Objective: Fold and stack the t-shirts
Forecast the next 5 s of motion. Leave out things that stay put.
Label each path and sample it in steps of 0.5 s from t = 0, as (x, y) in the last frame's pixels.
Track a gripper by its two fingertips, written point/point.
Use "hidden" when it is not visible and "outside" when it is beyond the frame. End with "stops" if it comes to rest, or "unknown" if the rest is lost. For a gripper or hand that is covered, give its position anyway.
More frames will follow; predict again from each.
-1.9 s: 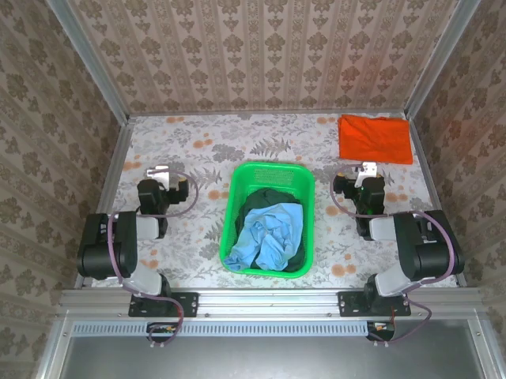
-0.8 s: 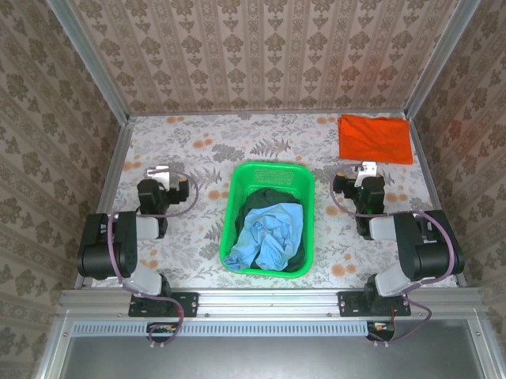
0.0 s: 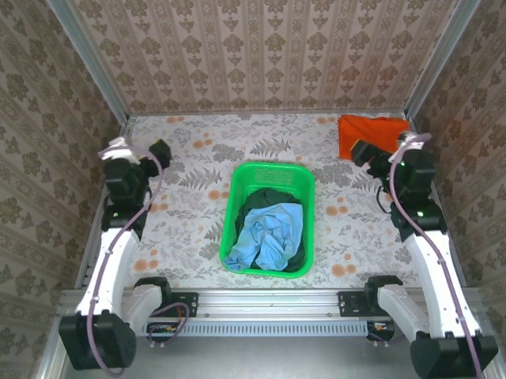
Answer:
light blue t-shirt: (267, 236) (267, 236) (267, 234) (265, 227) (264, 221) (292, 197) (341, 160) (370, 146) (349, 166) (338, 170) (338, 179)
green plastic basket: (269, 220) (269, 220) (269, 220) (269, 220) (269, 220) (270, 220) (271, 220) (274, 221) (236, 205) (189, 179) (189, 179)
dark green t-shirt: (270, 231) (270, 231) (270, 231) (270, 231) (270, 231) (270, 231) (271, 232) (272, 232) (236, 216) (192, 189) (191, 189)
robot's left gripper: (134, 154)/(159, 141) (255, 201)/(279, 214) (269, 229)/(281, 237) (278, 218)/(278, 218) (284, 171)/(284, 171) (260, 152)/(277, 153) (214, 185)/(231, 183) (233, 204)/(239, 205) (197, 192)/(198, 192) (141, 167)/(159, 166) (201, 161)/(222, 158)
robot's right gripper: (360, 143)/(386, 154) (316, 211)/(338, 216) (318, 225)/(336, 230) (299, 215)/(315, 218) (275, 205)/(287, 209) (283, 183)/(284, 183) (359, 88)/(360, 88) (381, 104)/(383, 104) (372, 130)/(373, 130) (352, 140)/(353, 140) (353, 154)/(354, 154)

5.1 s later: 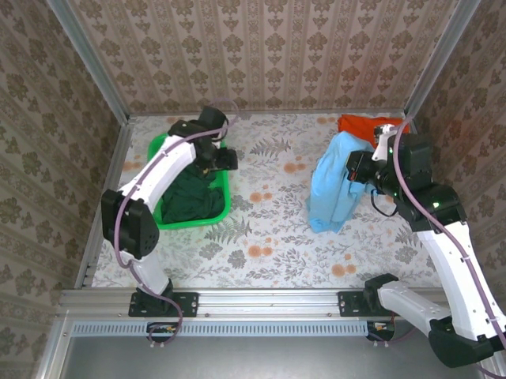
light blue t-shirt: (338, 181) (337, 185) (337, 186) (328, 192) (322, 195) (317, 190) (288, 174) (272, 173) (276, 182) (277, 186) (277, 186)
green plastic basket: (189, 178) (187, 178) (148, 166) (143, 143) (138, 133) stops
dark green t-shirt: (191, 189) (190, 187) (152, 174) (148, 151) (143, 140) stops
robot's left gripper: (209, 169)/(230, 167) (220, 190)/(228, 189) (184, 177)/(187, 177) (174, 154)/(177, 154) (169, 146)/(172, 146) (161, 143)/(179, 146) (159, 118)/(188, 115) (176, 185)/(201, 175) (221, 215)/(242, 215) (240, 242)/(259, 249) (247, 250)/(259, 256)
robot's right gripper: (351, 157)/(352, 157) (349, 162)/(350, 163) (347, 165)/(348, 165) (334, 171)/(335, 172) (324, 178)/(325, 179) (318, 176)/(319, 176) (293, 131)/(294, 131) (265, 124)/(283, 126) (320, 171)/(338, 176) (323, 213)/(334, 217) (321, 218)/(328, 221)

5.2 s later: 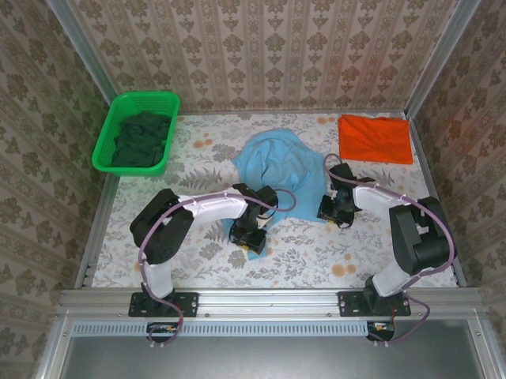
light blue t-shirt: (277, 186) (277, 186) (277, 186) (277, 186) (278, 185) (277, 184) (273, 179) (268, 175) (266, 170) (269, 164) (261, 192)
robot's left gripper: (249, 250)/(255, 253) (252, 247)/(252, 247) (242, 252)/(252, 257) (244, 256)/(256, 262) (245, 257)/(249, 259) (250, 242)/(250, 242) (204, 131)/(204, 131) (171, 112)/(171, 112) (167, 101)/(167, 101) (139, 65)/(139, 65) (173, 159)/(188, 140)
robot's right gripper: (321, 217)/(328, 220) (324, 216)/(324, 216) (325, 207)/(325, 208) (325, 211)/(326, 211) (325, 210)/(326, 211) (327, 205)/(327, 205) (354, 146)/(355, 146) (369, 131)/(370, 131) (382, 119)/(383, 119) (432, 75)/(433, 76) (330, 103)/(349, 108)

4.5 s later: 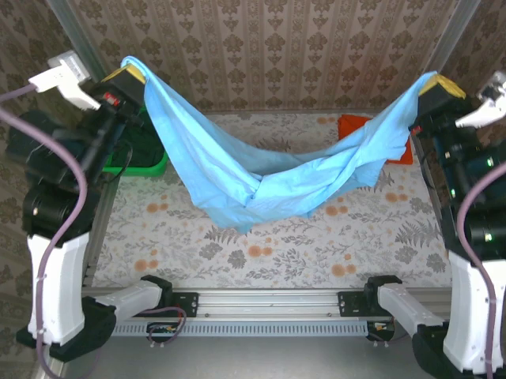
light blue t-shirt: (269, 164) (261, 192) (259, 197) (259, 197) (259, 197) (259, 197) (259, 197) (259, 197) (263, 198) (267, 198) (270, 199)
robot's left gripper: (138, 65)/(138, 65) (172, 158)/(188, 140) (202, 177)/(223, 170) (224, 225)/(240, 228) (233, 225)/(246, 229) (237, 229)/(239, 230) (239, 224)/(239, 224) (238, 221)/(243, 223) (237, 229)/(242, 231) (239, 230)/(239, 230) (242, 208)/(242, 208)
robot's right gripper: (433, 77)/(434, 77) (331, 101)/(349, 106) (360, 108)/(383, 117) (320, 222)/(332, 229) (300, 230)/(309, 236) (293, 234)/(301, 240) (289, 241)/(296, 245) (285, 240)/(292, 244) (282, 240)/(290, 244) (287, 242)/(288, 242) (304, 242)/(304, 242)

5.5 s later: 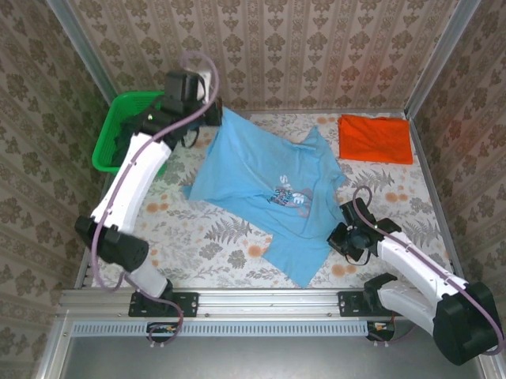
light blue t-shirt: (272, 190) (279, 197) (280, 197) (281, 198) (274, 191) stops
robot's left gripper: (218, 109)/(218, 109) (191, 119)/(208, 114) (223, 162)/(233, 161) (232, 160)/(238, 159) (219, 143)/(223, 142) (205, 141)/(220, 137) (194, 217)/(210, 213) (204, 222)/(210, 220) (204, 197)/(204, 197) (196, 180)/(199, 179) (187, 186)/(199, 182)
robot's right gripper: (333, 246)/(333, 246) (335, 237)/(335, 238) (336, 239)/(337, 239) (338, 246)/(338, 247) (351, 236)/(351, 237) (345, 219)/(356, 229) (306, 242)/(316, 245) (293, 249)/(304, 251) (297, 258)/(300, 259) (305, 268)/(306, 268) (304, 268)/(306, 268)

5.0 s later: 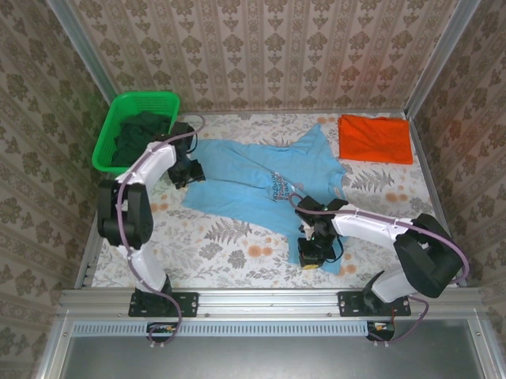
light blue t-shirt: (274, 189) (273, 190) (272, 194) (269, 201) (269, 201) (267, 198) (266, 191) (266, 185) stops
robot's left gripper: (187, 186)/(199, 182) (211, 203)/(214, 203) (209, 215)/(213, 214) (197, 217)/(207, 216) (212, 167)/(217, 165) (214, 168)/(219, 167) (209, 154)/(217, 152) (205, 135)/(225, 127) (201, 167)/(223, 161) (175, 218)/(190, 212) (174, 243)/(184, 236)
robot's right gripper: (304, 268)/(306, 268) (295, 251)/(301, 252) (294, 264)/(299, 266) (295, 239)/(305, 245) (328, 163)/(331, 165) (315, 153)/(318, 154) (309, 131)/(313, 133) (317, 111)/(333, 119) (360, 103)/(381, 113) (394, 124)/(420, 140) (343, 252)/(355, 263)

